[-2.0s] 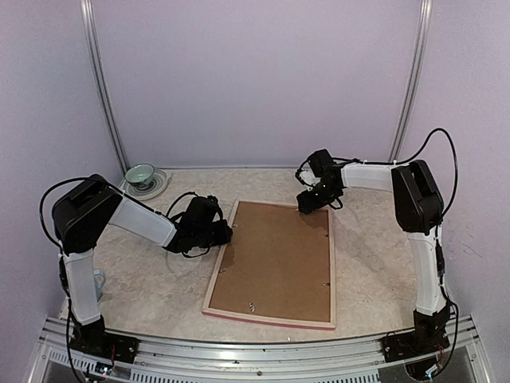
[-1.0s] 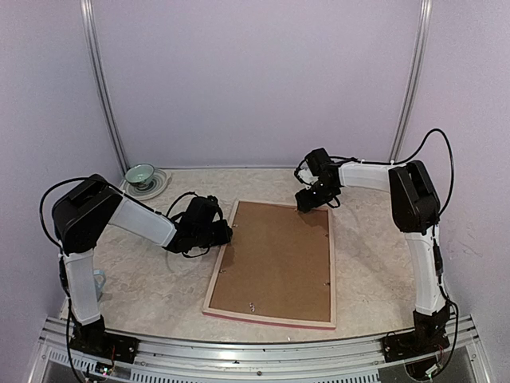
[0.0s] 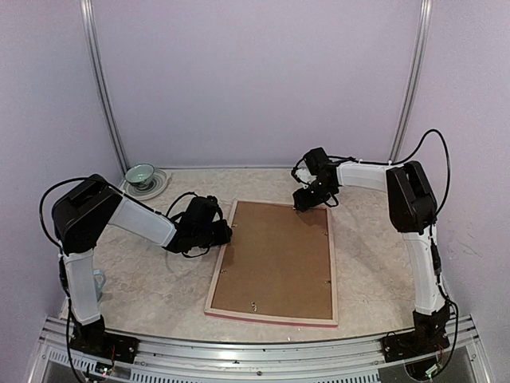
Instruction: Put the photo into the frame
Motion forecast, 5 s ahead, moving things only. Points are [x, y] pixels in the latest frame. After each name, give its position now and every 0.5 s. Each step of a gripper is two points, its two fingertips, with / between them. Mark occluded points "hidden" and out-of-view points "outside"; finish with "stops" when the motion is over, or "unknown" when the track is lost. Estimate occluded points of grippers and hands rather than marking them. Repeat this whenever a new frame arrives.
pink wooden picture frame: [277, 254] [277, 254] [277, 254] [277, 254] [277, 254] [277, 252] [277, 238] [277, 225] [277, 213] stops
robot's left gripper: [226, 234]/[231, 233] [226, 235]/[231, 233] [219, 237]/[235, 234] [205, 259]/[227, 259] [206, 277]/[222, 280] [213, 282]/[220, 283] [217, 257]/[222, 257] [217, 229]/[222, 229] [209, 223]/[222, 222] [209, 234]/[220, 233] [211, 235]/[221, 233]
robot's right gripper: [296, 208]/[309, 203] [301, 211]/[316, 204] [306, 209]/[326, 201] [316, 197]/[336, 192] [311, 193]/[331, 190] [313, 194]/[332, 190] [302, 193]/[325, 187] [266, 227]/[287, 212] [259, 242]/[280, 224] [251, 248]/[270, 228] [248, 248]/[267, 228]

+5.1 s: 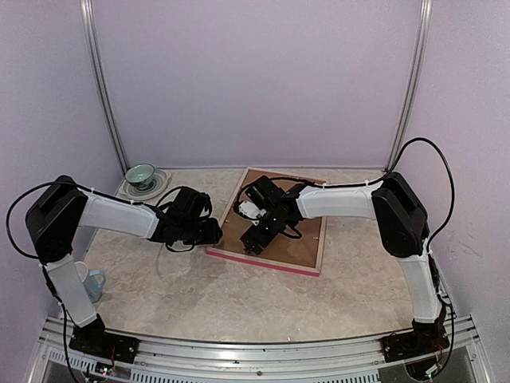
pink wooden picture frame: [277, 213] [277, 213] [277, 213] [277, 213] [277, 213] [277, 213] [277, 213] [277, 213] [282, 218] [288, 227] [288, 227]
robot's left gripper: [211, 235]/[222, 234] [211, 237]/[222, 236] [211, 237]/[222, 236] [208, 233]/[219, 231] [219, 240]/[231, 240] [223, 246]/[235, 246] [222, 247]/[234, 247] [221, 250]/[232, 250] [218, 250]/[229, 251] [209, 250]/[221, 250] [211, 255]/[222, 256]
robot's right gripper: [247, 249]/[266, 228] [245, 252]/[263, 231] [246, 254]/[262, 233] [272, 217]/[293, 203] [294, 202]/[316, 190] [322, 188]/[345, 185] [320, 181]/[338, 181] [324, 187]/[334, 187] [334, 201]/[343, 202] [343, 225]/[356, 226] [343, 173]/[363, 177]

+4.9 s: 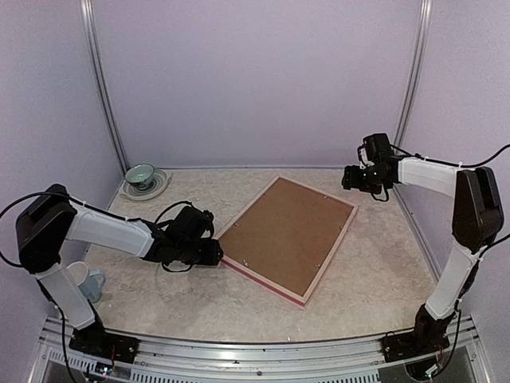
pink wooden picture frame: [288, 227] [288, 227] [286, 227] [279, 229] [275, 238] [271, 236] stops
robot's left gripper: [210, 254]/[222, 254] [210, 260]/[222, 260] [211, 256]/[225, 255] [204, 239]/[218, 237] [200, 237]/[214, 234] [202, 221]/[215, 218] [204, 217]/[217, 214] [199, 223]/[212, 221] [198, 225]/[211, 224] [199, 228]/[209, 227] [198, 228]/[208, 227]
robot's right gripper: [343, 184]/[363, 187] [340, 183]/[359, 187] [333, 197]/[350, 201] [332, 217]/[350, 221] [334, 239]/[353, 243] [327, 248]/[347, 252] [326, 242]/[345, 244] [327, 241]/[349, 242] stops

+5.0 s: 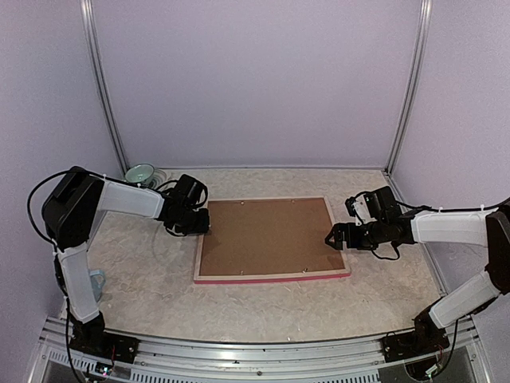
robot's left gripper: [198, 228]/[207, 227] [197, 227]/[207, 226] [197, 211]/[210, 209] [198, 224]/[210, 222] [199, 224]/[210, 223] [199, 225]/[210, 225] [200, 225]/[209, 224] [200, 225]/[208, 224] [200, 225]/[208, 224] [189, 215]/[215, 212] [216, 201]/[244, 206]
robot's right gripper: [326, 241]/[350, 242] [326, 241]/[350, 242] [326, 237]/[350, 239] [326, 237]/[351, 238] [326, 236]/[350, 238] [326, 237]/[350, 238] [326, 237]/[350, 238] [326, 237]/[350, 238] [326, 237]/[350, 238] [328, 237]/[353, 239] [334, 218]/[354, 221]

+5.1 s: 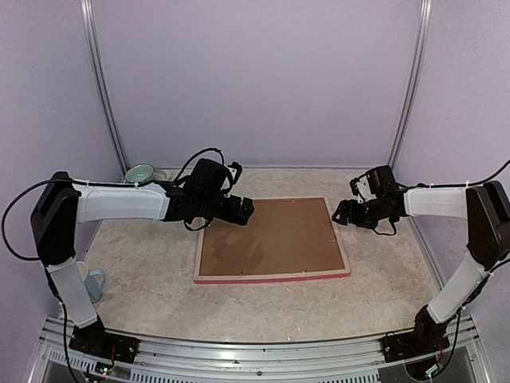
pink wooden picture frame: [269, 235] [269, 235] [270, 234] [270, 231] [271, 228] [271, 227] [270, 226] [269, 226] [268, 224] [264, 209] [261, 195]
robot's left gripper: [225, 202]/[253, 211] [259, 215]/[282, 238] [275, 233]/[292, 261] [281, 246]/[293, 278] [280, 251]/[289, 285] [274, 248]/[284, 281] [275, 252]/[282, 274] [277, 259]/[279, 268] [286, 249]/[288, 258] [313, 201]/[317, 209] [286, 181]/[292, 187]
robot's right gripper: [334, 218]/[352, 221] [330, 229]/[342, 231] [331, 229]/[337, 230] [334, 228]/[337, 229] [335, 214]/[339, 215] [336, 213]/[339, 214] [335, 211]/[339, 212] [331, 206]/[339, 207] [337, 188]/[356, 192] [377, 169]/[401, 177] [388, 177]/[412, 188]

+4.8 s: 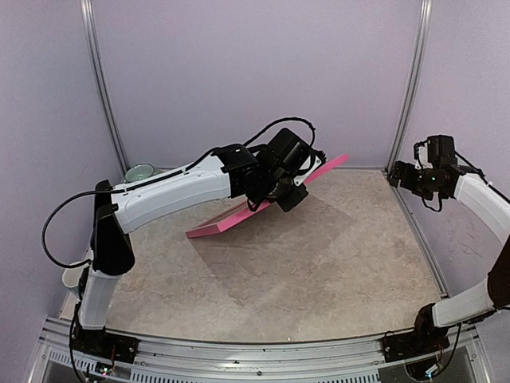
pink wooden picture frame: [261, 199] [261, 185] [261, 173] [253, 173] [246, 177] [244, 189] [244, 202] [249, 208] [253, 214] [261, 222] [263, 230]
robot's left gripper: [293, 187]/[298, 193] [284, 168]/[291, 174] [267, 128]/[275, 128] [249, 130]/[256, 129] [223, 139]/[229, 135] [210, 156]/[215, 152] [204, 172]/[209, 168] [204, 183]/[208, 178] [209, 188]/[213, 184] [216, 200]/[219, 196] [215, 225]/[220, 220]
robot's right gripper: [389, 176]/[413, 186] [378, 186]/[400, 199] [363, 191]/[384, 202] [349, 196]/[370, 206] [330, 212]/[351, 219] [321, 211]/[342, 219] [313, 209]/[333, 217] [303, 215]/[322, 223] [297, 219]/[316, 227] [298, 224]/[317, 232] [298, 226]/[317, 234]

